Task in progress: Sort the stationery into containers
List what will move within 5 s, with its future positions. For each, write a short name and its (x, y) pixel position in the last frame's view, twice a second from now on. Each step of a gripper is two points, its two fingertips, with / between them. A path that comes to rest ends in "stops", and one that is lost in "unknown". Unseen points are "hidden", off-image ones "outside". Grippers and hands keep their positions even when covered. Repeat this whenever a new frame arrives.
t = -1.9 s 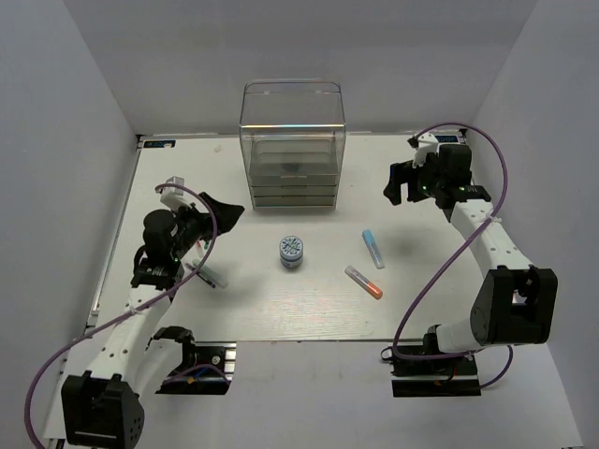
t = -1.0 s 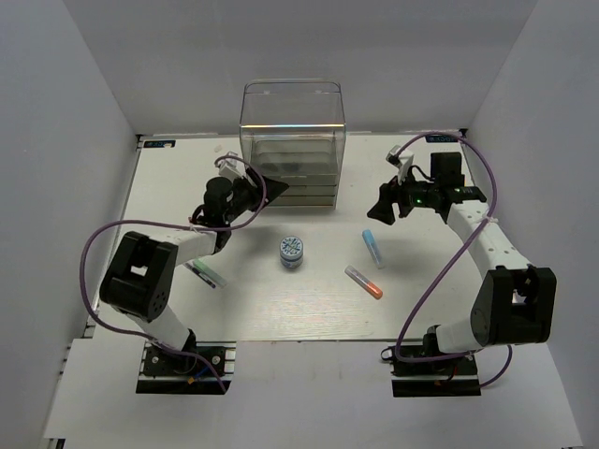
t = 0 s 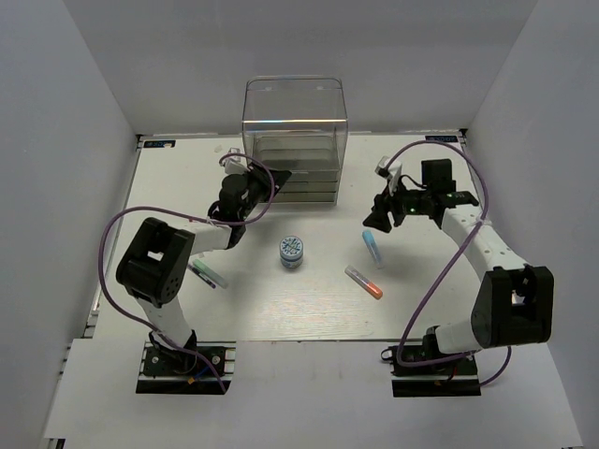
clear plastic drawer organizer: (295, 140) (298, 135) (298, 134) (297, 133) (297, 133) (296, 132) (296, 132) (296, 132) (296, 132) (296, 126) (296, 121)
blue jar with patterned lid: (291, 252) (291, 252) (291, 252) (291, 252) (289, 254) (292, 251) hidden (308, 188) (307, 167) (308, 159) (310, 154)
robot's left gripper: (288, 173)/(290, 172) (290, 164)/(291, 163) (289, 163)/(290, 162) (288, 160)/(289, 160) (287, 158)/(288, 157) (286, 157)/(287, 156) (285, 155)/(286, 155) stops
robot's right gripper: (362, 223)/(371, 209) (337, 256)/(340, 229) (312, 252)/(316, 225) (300, 264)/(297, 237) (292, 265)/(290, 238) (287, 263)/(286, 242) (299, 238)/(301, 214) (305, 200)/(310, 178) (305, 180)/(312, 159) (303, 169)/(311, 150) (307, 166)/(315, 147)

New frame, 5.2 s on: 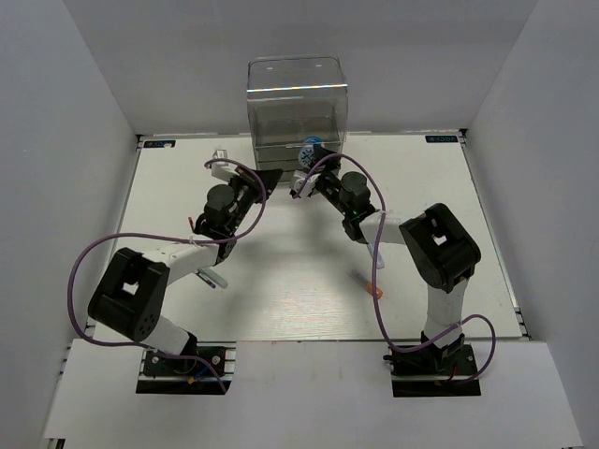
blue jar with patterned lid: (311, 152) (311, 150) (311, 148) (312, 147) (310, 143) (303, 133) (310, 131) stops
robot's left gripper: (281, 170)/(281, 170) (288, 162)/(292, 159) (276, 149)/(284, 143) (278, 145)/(286, 140) (277, 140)/(286, 135) (276, 136)/(285, 132) (275, 135)/(284, 130) (274, 134)/(283, 130) (279, 157)/(285, 153) (287, 177)/(299, 166) (288, 171)/(296, 160)
robot's right gripper: (307, 162)/(315, 144) (306, 159)/(316, 141) (306, 158)/(316, 140) (308, 157)/(318, 139) (305, 156)/(314, 138) (298, 143)/(307, 125) (301, 141)/(310, 120) (308, 161)/(313, 145) (321, 194)/(330, 173) (342, 202)/(343, 202) (346, 205)/(347, 204)

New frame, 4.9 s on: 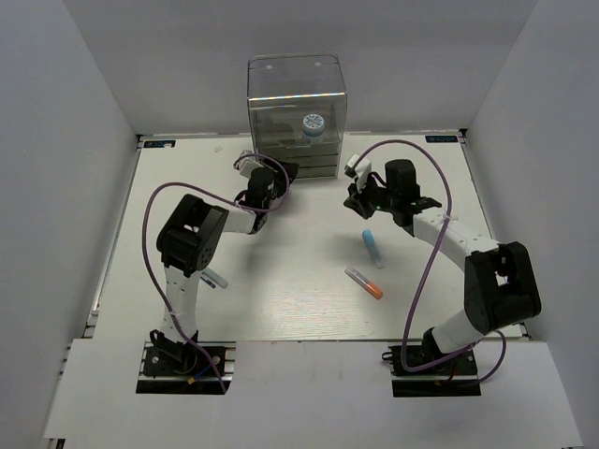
robot's left gripper: (287, 176)/(297, 165) (290, 163)/(295, 155) (290, 165)/(292, 161) (290, 171)/(293, 166) (292, 162)/(295, 156) (294, 155)/(297, 149) (293, 166)/(296, 158) (293, 164)/(296, 156) (297, 158)/(298, 155) (294, 163)/(294, 162) (291, 176)/(291, 175)
robot's right gripper: (345, 203)/(345, 202) (348, 209)/(348, 209) (350, 212)/(351, 211) (352, 217)/(352, 216) (351, 218)/(353, 216) (352, 220)/(354, 217) (352, 220)/(354, 217) (352, 222)/(354, 219) (353, 222)/(355, 219) (352, 225)/(360, 214) (361, 241)/(371, 231)

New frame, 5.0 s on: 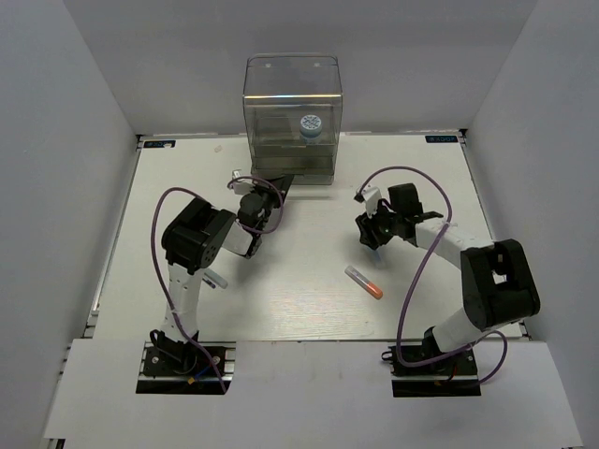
blue highlighter: (373, 249) (373, 249) (374, 250) (355, 190) (308, 172) (299, 177) stops
orange highlighter: (364, 283) (364, 283) (364, 283) (364, 283) (364, 283) (364, 283) (364, 283) (364, 283) (363, 268) (349, 237) hidden
robot's left gripper: (291, 176)/(291, 175) (288, 185)/(291, 179) (280, 194)/(287, 183) (258, 225)/(267, 215) (248, 238)/(259, 228) (266, 233)/(281, 221) (270, 227)/(290, 215) (238, 229)/(262, 214) (216, 247)/(241, 231) (210, 257)/(235, 239) (209, 265)/(234, 247)
robot's right gripper: (361, 241)/(371, 231) (368, 246)/(377, 239) (368, 246)/(372, 242) (345, 191)/(348, 184) (302, 160)/(307, 146) (311, 172)/(313, 164) (349, 270)/(352, 253) (355, 286)/(361, 272) (357, 276)/(360, 270) (330, 219)/(332, 211) (302, 178)/(304, 170)

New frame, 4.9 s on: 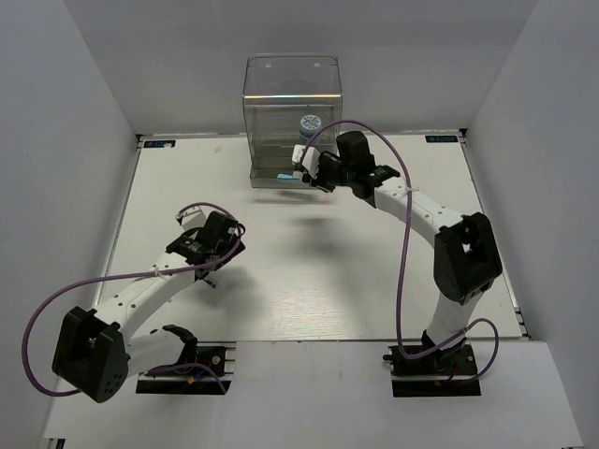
green highlighter: (210, 273) (210, 273) (210, 273) (210, 273) (210, 273) hidden hidden (287, 189) (316, 153) hidden (311, 172)
thin red pen: hidden hidden hidden hidden (196, 236) (196, 234) (199, 223) (199, 223) (201, 224) (201, 224) hidden
thin green pen: hidden hidden hidden (212, 228) (212, 228) (212, 228) hidden (228, 224) stops
robot's left gripper: (208, 265)/(234, 247) (209, 265)/(234, 247) (204, 272)/(229, 254) (208, 276)/(227, 261) (212, 277)/(228, 266) (215, 276)/(227, 268) (233, 260)/(236, 258) (286, 205)/(289, 203) (307, 166)/(310, 168) (290, 158)/(294, 162) (278, 156)/(293, 169)
robot's right gripper: (305, 180)/(306, 173) (293, 167)/(295, 159) (291, 173)/(296, 154) (311, 181)/(318, 165) (331, 205)/(339, 190) (339, 210)/(348, 196) (343, 215)/(352, 201) (346, 221)/(355, 207) (349, 222)/(359, 208) (352, 221)/(362, 207) (349, 219)/(353, 213)

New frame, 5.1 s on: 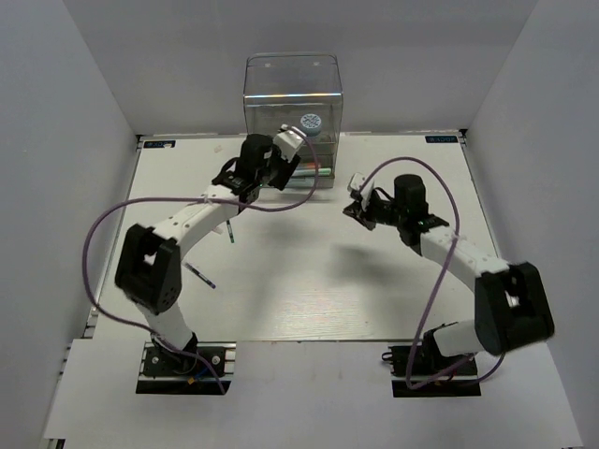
blue highlighter: (298, 181) (299, 180) (301, 176) (299, 164) (299, 160) stops
robot's left gripper: (275, 160)/(289, 171) (237, 209)/(260, 208) (237, 231)/(256, 222) (248, 233)/(265, 221) (253, 231)/(268, 220) (279, 203)/(283, 199) (288, 171)/(294, 163) (290, 172)/(293, 167) (289, 172)/(293, 165) (291, 167)/(292, 166) (292, 179)/(292, 178)
robot's right gripper: (344, 210)/(344, 209) (312, 188)/(312, 188) (310, 179)/(310, 178) (306, 166)/(307, 164) (307, 175)/(309, 169) (332, 194)/(332, 194) (351, 203)/(353, 200) stops

